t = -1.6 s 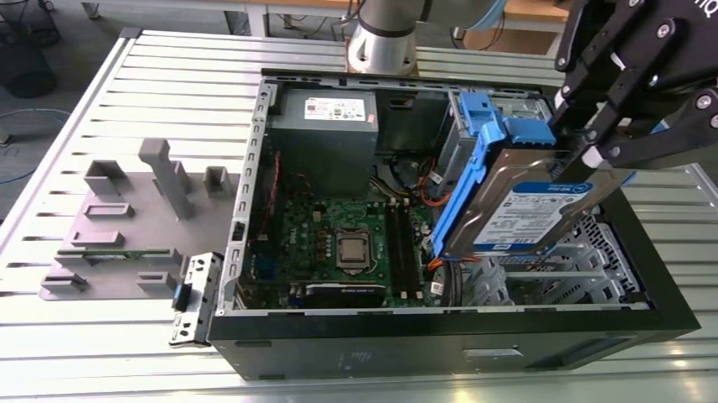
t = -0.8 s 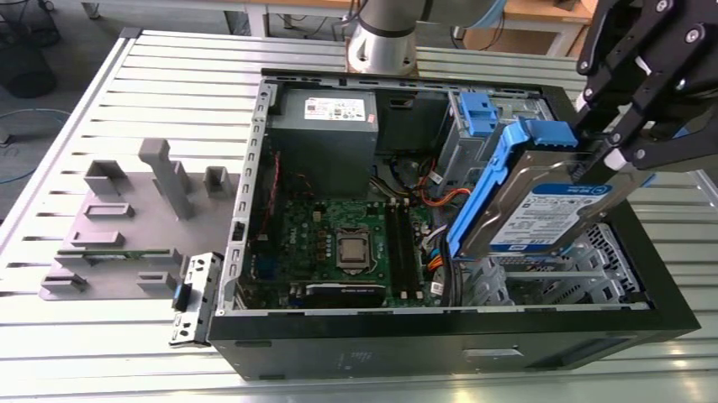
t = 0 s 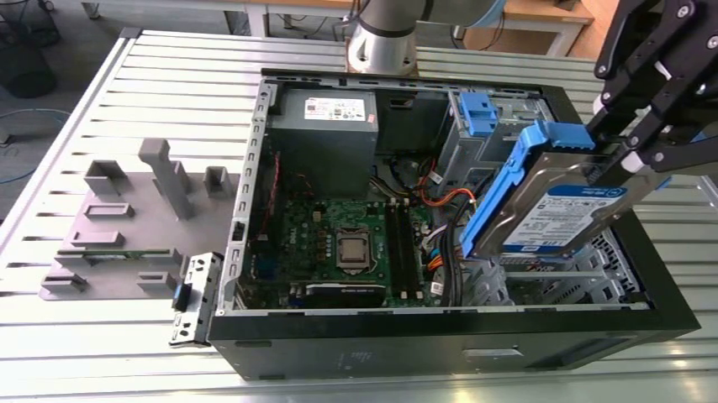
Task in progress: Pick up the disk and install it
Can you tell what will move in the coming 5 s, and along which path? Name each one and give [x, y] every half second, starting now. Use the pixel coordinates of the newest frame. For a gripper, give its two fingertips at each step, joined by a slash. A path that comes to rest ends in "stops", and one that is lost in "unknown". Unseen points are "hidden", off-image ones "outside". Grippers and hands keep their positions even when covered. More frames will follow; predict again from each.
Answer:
hard disk in blue caddy: [563, 196] [575, 197] [587, 198] [596, 200] [601, 201] [609, 203] [614, 204] [614, 206] [612, 207] stops
gripper: [586, 150]/[600, 178] [600, 151]/[615, 179] [614, 153]/[628, 181] [619, 155]/[634, 182] [624, 156]/[640, 184] [633, 158]/[649, 186] [638, 160]/[655, 188] [634, 164]/[651, 191] [631, 163]/[648, 190] [628, 166]/[644, 193] [626, 168]/[642, 195]

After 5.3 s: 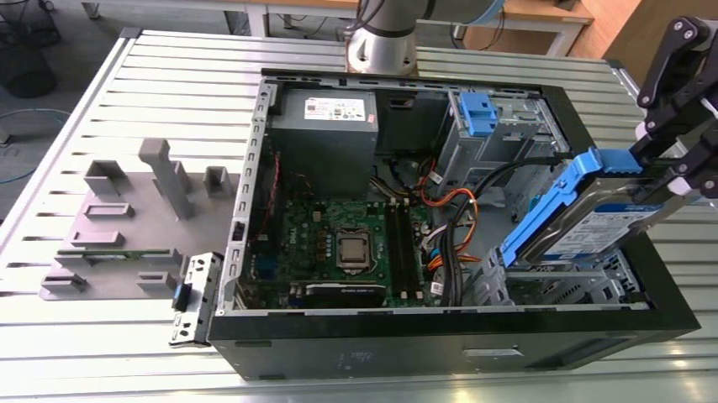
hard disk in blue caddy: [606, 210] [606, 210] [605, 210] [603, 212] [600, 213] [595, 217] [590, 221] [584, 225] [579, 229] [574, 232] [569, 235]
gripper: [626, 169]/[641, 196] [626, 169]/[640, 196] [626, 169]/[640, 196] [624, 171]/[639, 197] [620, 175]/[634, 201] [615, 181]/[628, 207] [609, 187]/[622, 213] [602, 194]/[615, 220] [596, 200]/[608, 226] [590, 207]/[601, 232] [584, 212]/[595, 237]

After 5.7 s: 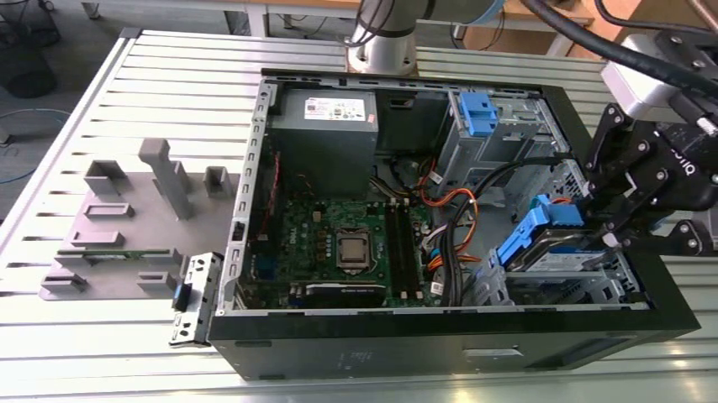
hard disk in blue caddy: [562, 240] [558, 243] [554, 246] [549, 249] [546, 252] [544, 253] [542, 255] [535, 262] [531, 266] stops
gripper: [577, 220]/[587, 244] [571, 225]/[581, 249] [566, 230]/[576, 254] [562, 235]/[570, 258] [557, 239]/[566, 262] stops

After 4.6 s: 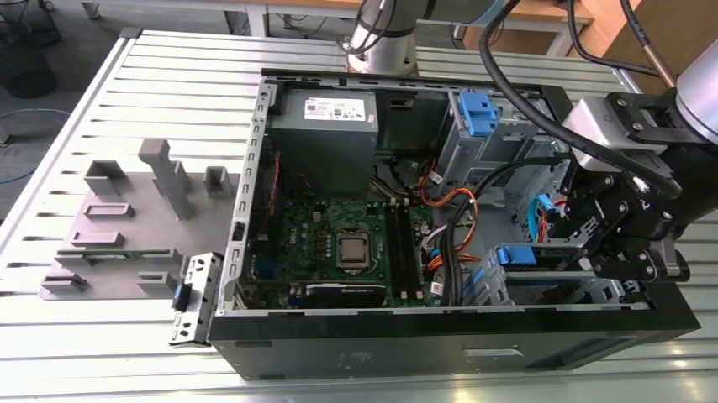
gripper: [558, 236]/[569, 265] [557, 234]/[568, 264] [558, 232]/[569, 261] [558, 232]/[569, 261] [559, 230]/[570, 260] [562, 227]/[574, 257] [565, 225]/[577, 255] [567, 223]/[579, 253] [565, 219]/[576, 248] [561, 210]/[572, 239] [558, 204]/[569, 232]

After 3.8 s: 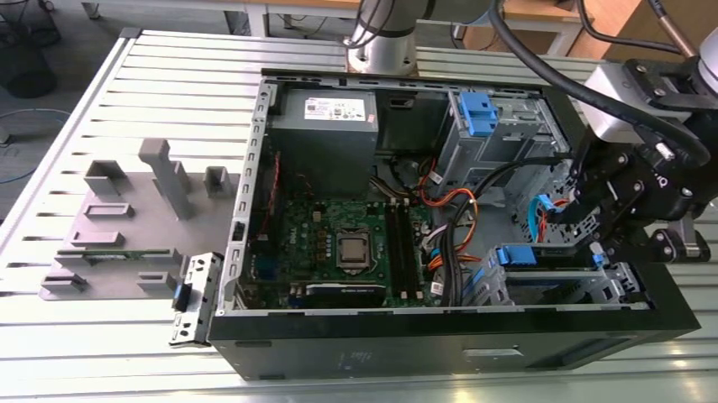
gripper: [566, 221]/[578, 251] [562, 214]/[574, 243] [559, 206]/[570, 234] [558, 204]/[569, 232] [557, 206]/[568, 234] [554, 210]/[565, 238] [553, 212]/[564, 239] [553, 212]/[564, 239] [553, 212]/[564, 239] [555, 219]/[560, 233] [557, 223]/[559, 228]

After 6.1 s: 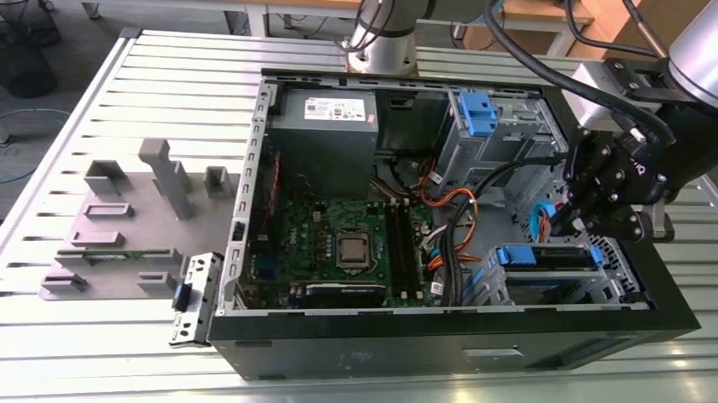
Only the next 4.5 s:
gripper: [560, 224]/[562, 229] [560, 229]/[562, 234] [560, 235]/[562, 240] stops

